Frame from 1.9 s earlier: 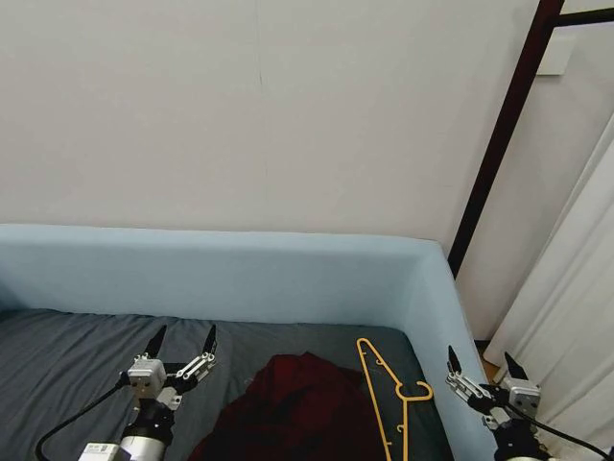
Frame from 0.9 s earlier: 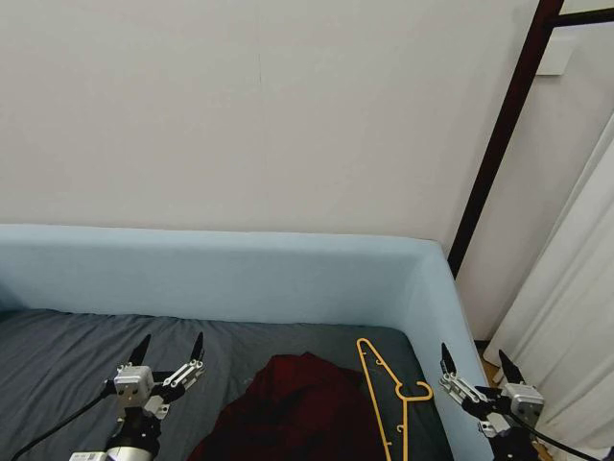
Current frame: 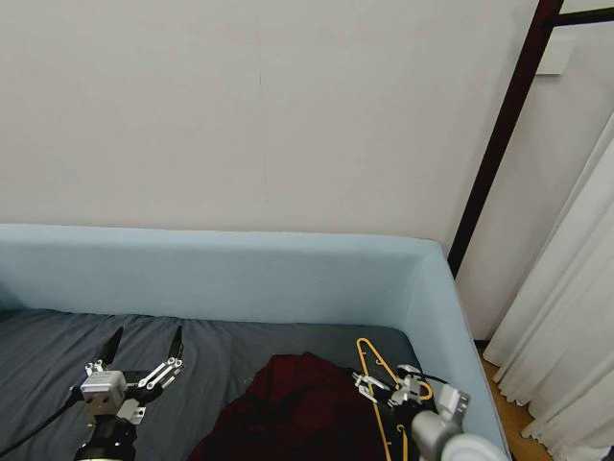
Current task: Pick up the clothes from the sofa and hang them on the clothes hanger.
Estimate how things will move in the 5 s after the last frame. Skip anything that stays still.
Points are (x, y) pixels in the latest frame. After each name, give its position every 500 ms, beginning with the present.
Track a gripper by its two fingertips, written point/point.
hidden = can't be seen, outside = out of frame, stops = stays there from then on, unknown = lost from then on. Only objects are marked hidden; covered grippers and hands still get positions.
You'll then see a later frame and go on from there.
dark red shirt: (293, 424) (293, 424) (293, 424) (293, 424) (293, 423) (293, 418) (293, 413) (297, 396) (302, 380) (307, 363) (311, 377)
robot's left gripper: (122, 331)/(176, 329) (117, 335)/(172, 331) (114, 342)/(171, 335) (119, 346)/(174, 340) (124, 346)/(178, 341) (129, 348)/(182, 343) (131, 346)/(184, 343) (129, 342)/(182, 340) (130, 344)/(182, 341) (123, 341)/(174, 339) (112, 348)/(161, 345)
robot's right gripper: (380, 383)/(353, 370) (342, 375)/(314, 371) (331, 392)/(305, 396) (324, 397)/(313, 400) (315, 393)/(315, 393) (313, 384)/(313, 384) (309, 330)/(309, 330) (305, 220)/(305, 220) (304, 105)/(304, 105) (354, 328)/(354, 328) (379, 395)/(378, 395)

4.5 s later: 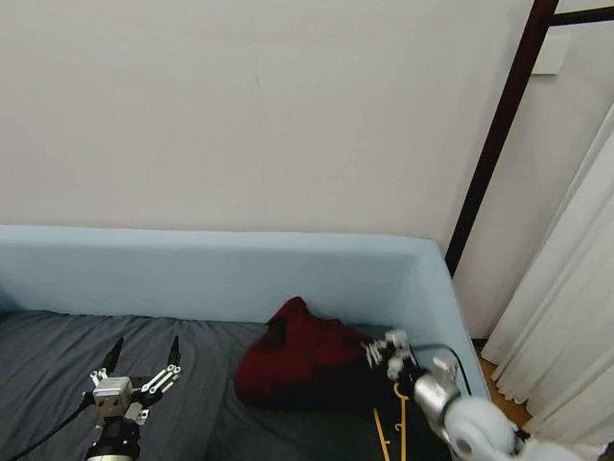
dark red shirt: (307, 363) (311, 377) (316, 390) (318, 396) (318, 396) (318, 396) (318, 394) (309, 354) (272, 282) (248, 355) (281, 396)
robot's left gripper: (123, 341)/(174, 339) (112, 348)/(161, 345) (98, 354)/(148, 349) (103, 357)/(153, 355) (100, 360)/(151, 356) (101, 363)/(152, 359) (104, 362)/(154, 358) (102, 359)/(152, 355) (98, 360)/(149, 356) (102, 361)/(152, 356) (111, 359)/(160, 355)
robot's right gripper: (354, 328)/(354, 328) (379, 395)/(378, 395) (393, 407)/(372, 415) (349, 362)/(322, 373) (337, 344)/(312, 355) (333, 357)/(316, 366) (320, 355)/(319, 356) (293, 264)/(293, 264) (236, 169)/(235, 169) (272, 255)/(272, 255) (372, 370)/(372, 370)

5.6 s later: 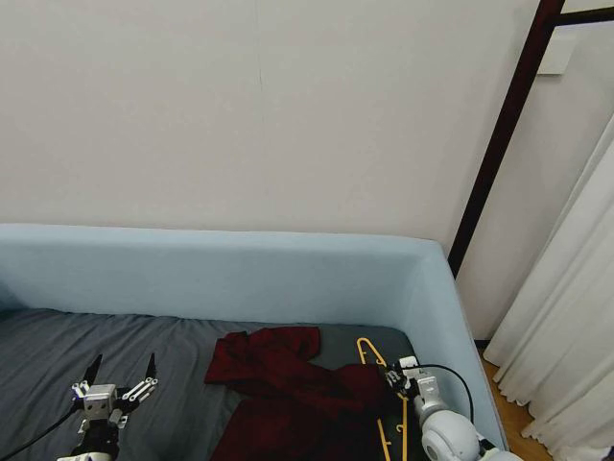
robot's left gripper: (101, 358)/(149, 355) (104, 349)/(152, 347) (110, 350)/(158, 349) (106, 354)/(155, 353) (106, 352)/(155, 351) (108, 354)/(157, 353) (108, 355)/(157, 354) (106, 357)/(155, 355) (108, 356)/(157, 354) (126, 360)/(169, 359) (180, 344)/(215, 356)
robot's right gripper: (402, 360)/(387, 363) (371, 389)/(347, 397) (375, 404)/(350, 415) (358, 414)/(346, 419) (350, 406)/(350, 406) (354, 406)/(347, 409) (365, 405)/(345, 409) (354, 402)/(345, 405) (349, 400)/(349, 400) (346, 327)/(345, 327) (318, 290)/(317, 290)

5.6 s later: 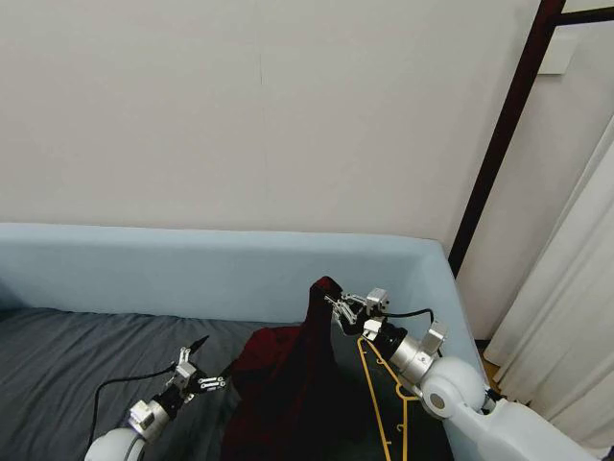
dark red shirt: (291, 390) (293, 387) (293, 385) (295, 377) (297, 368) (295, 340) (298, 341) (305, 353) (305, 358) (301, 360) (297, 361)
robot's left gripper: (208, 339)/(233, 359) (258, 343)/(273, 373) (269, 343)/(283, 369) (278, 348)/(284, 357) (274, 342)/(274, 342) (250, 270)/(250, 270) (259, 310)/(259, 310) (287, 399)/(292, 404) (244, 391)/(262, 412) (215, 350)/(239, 365) (228, 362)/(249, 376)
robot's right gripper: (318, 286)/(318, 286) (335, 280)/(335, 280) (332, 277)/(332, 277) (330, 273)/(330, 273) (333, 254)/(333, 254) (336, 223)/(335, 223) (338, 199)/(338, 199) (326, 248)/(326, 248) (329, 241)/(329, 241) (293, 249)/(292, 249) (286, 250)/(286, 250)

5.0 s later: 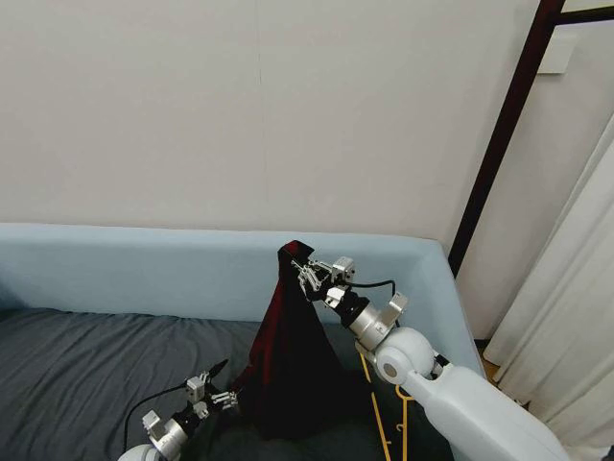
dark red shirt: (297, 361) (292, 360) (291, 359) (283, 343) (268, 317) (252, 291) (248, 296) (260, 323) (260, 304) (258, 302) (266, 352)
robot's left gripper: (228, 362)/(249, 376) (244, 357)/(260, 371) (256, 361)/(263, 370) (251, 365)/(251, 365) (231, 328)/(231, 328) (161, 192)/(162, 192) (144, 146)/(144, 146) (188, 217)/(189, 217) (135, 136)/(135, 136) (165, 188)/(165, 188) (189, 268)/(189, 269)
robot's right gripper: (286, 250)/(286, 250) (275, 251)/(274, 251) (277, 248)/(277, 248) (283, 248)/(283, 249) (299, 241)/(299, 241) (324, 170)/(323, 170) (332, 152)/(332, 152) (318, 248)/(318, 248) (341, 138)/(341, 138) (315, 202)/(315, 202) (317, 263)/(317, 263)

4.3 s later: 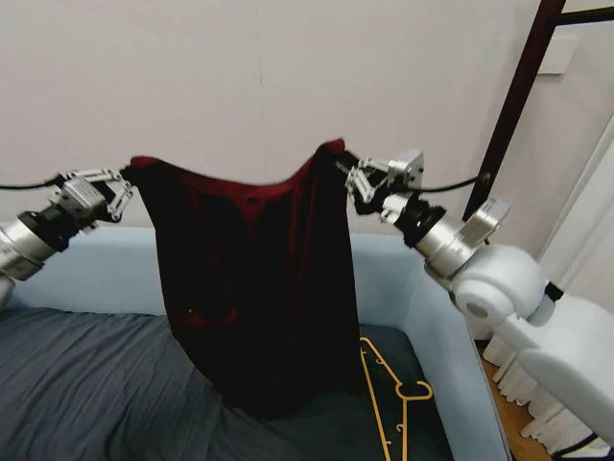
dark red shirt: (255, 280) (263, 335) (269, 373) (267, 383) (264, 391) (264, 392) (264, 392) stops
yellow clothes hanger: (391, 404) (391, 404) (391, 404) (391, 404) (391, 404) (391, 404) (391, 404) (391, 404) (386, 391) (360, 341) (328, 358)
robot's left gripper: (149, 158)/(149, 158) (176, 216)/(176, 217) (184, 320)/(185, 320) (199, 307)/(199, 307) (213, 316)/(213, 317) (216, 311)/(216, 311) (215, 310)/(215, 310) (217, 310)/(217, 310) (218, 310)/(218, 310) (219, 306)/(219, 306) (224, 299)/(225, 299)
robot's right gripper: (329, 146)/(329, 146) (316, 236)/(316, 237) (310, 316)/(309, 316) (342, 342)/(333, 346) (392, 378)/(366, 383) (418, 408)/(386, 407) (419, 411)/(392, 408) (412, 413)/(403, 412) (406, 409)/(405, 409) (382, 342)/(380, 342) (355, 351)/(354, 352)

